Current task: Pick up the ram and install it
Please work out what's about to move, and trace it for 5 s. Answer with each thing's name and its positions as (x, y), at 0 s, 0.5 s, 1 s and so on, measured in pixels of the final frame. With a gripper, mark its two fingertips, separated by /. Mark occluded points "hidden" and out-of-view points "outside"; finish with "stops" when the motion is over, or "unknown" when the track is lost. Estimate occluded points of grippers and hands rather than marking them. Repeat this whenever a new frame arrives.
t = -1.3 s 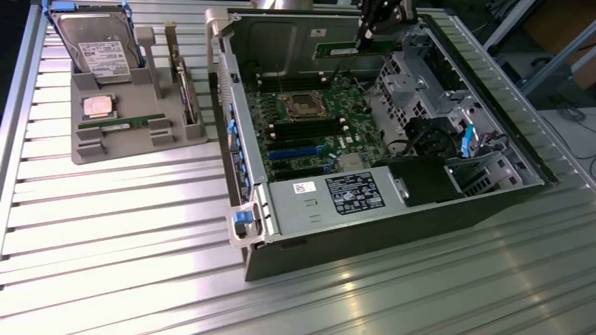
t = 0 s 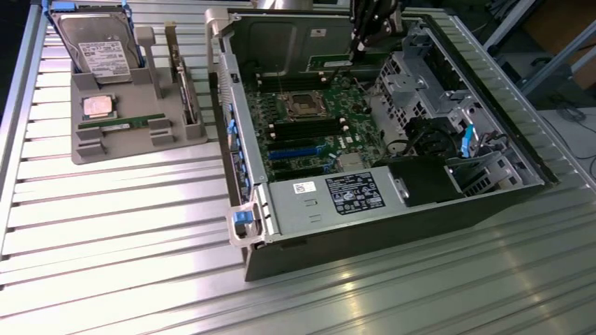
green RAM stick: (346, 61) (344, 66) (342, 70) (339, 74) (337, 78) (335, 83) (333, 87) (331, 92) (328, 97) (325, 101) (322, 106)
gripper: (341, 117)/(341, 118) (340, 121)/(341, 122) (339, 124)/(340, 125) (336, 129)/(337, 130) (334, 133)/(335, 134) (332, 138)/(333, 139) (330, 142)/(330, 144) (327, 147)/(327, 149) (325, 152)/(325, 153) (322, 157)/(322, 159) (319, 161)/(319, 163)

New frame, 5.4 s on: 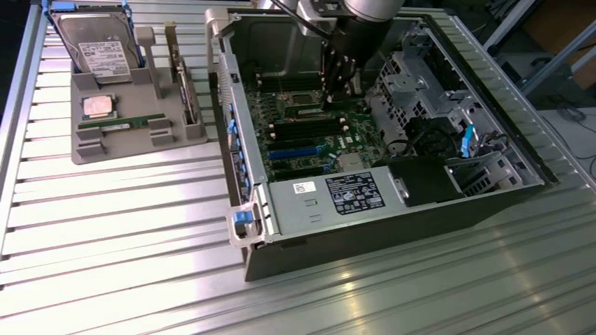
green RAM stick: (319, 109) (317, 112) (316, 115) (315, 119) (313, 122) (312, 125) stops
gripper: (316, 165)/(316, 166) (315, 167)/(315, 169) (314, 172)/(314, 173) (313, 176)/(314, 177) (313, 179)/(313, 181) (312, 183)/(312, 184) stops

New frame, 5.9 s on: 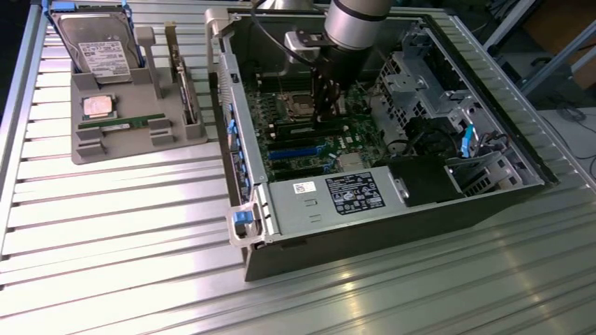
gripper: (309, 186)/(310, 187) (310, 186)/(310, 187) (309, 185)/(310, 189) (310, 178)/(310, 179) (328, 179)/(328, 179) (355, 180)/(355, 181) (364, 170)/(364, 170) (368, 161)/(368, 161) (368, 161)/(368, 161) (361, 162)/(361, 162) (352, 165)/(352, 165)

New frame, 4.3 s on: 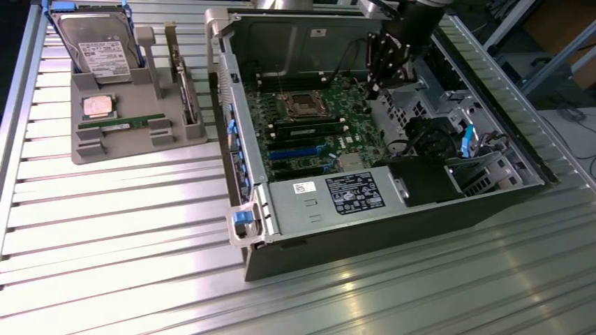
gripper: (366, 161)/(366, 161) (356, 163)/(356, 164) (350, 167)/(350, 167) (346, 169)/(346, 170) (344, 172)/(345, 173) (343, 176)/(343, 176) (341, 180)/(341, 180) (339, 183)/(339, 183) (340, 180)/(340, 180) (328, 179)/(328, 179) (310, 179)/(310, 179)

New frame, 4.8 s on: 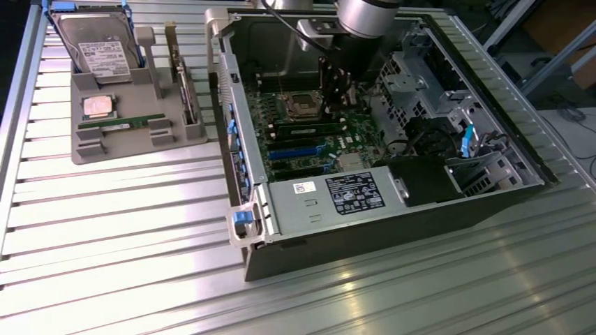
gripper: (319, 179)/(319, 179) (294, 178)/(294, 178) (280, 179)/(280, 179) (275, 182)/(275, 183) (274, 186)/(274, 186) (275, 181)/(275, 181) (276, 177)/(276, 177) (281, 177)/(281, 177) (290, 177)/(290, 177) (305, 177)/(305, 177) (317, 177)/(317, 177)

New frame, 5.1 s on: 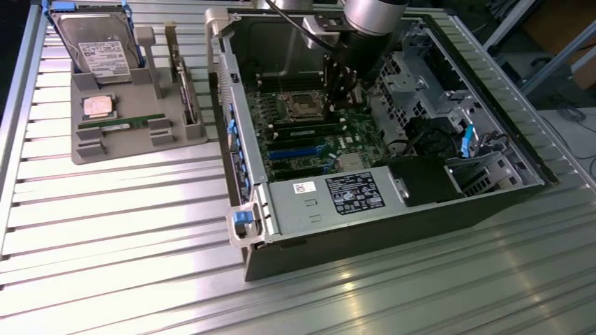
gripper: (320, 177)/(320, 177) (329, 177)/(329, 177) (344, 177)/(344, 178) (357, 177)/(357, 178) (367, 172)/(367, 172) (373, 156)/(373, 156) (374, 152)/(374, 152) stops

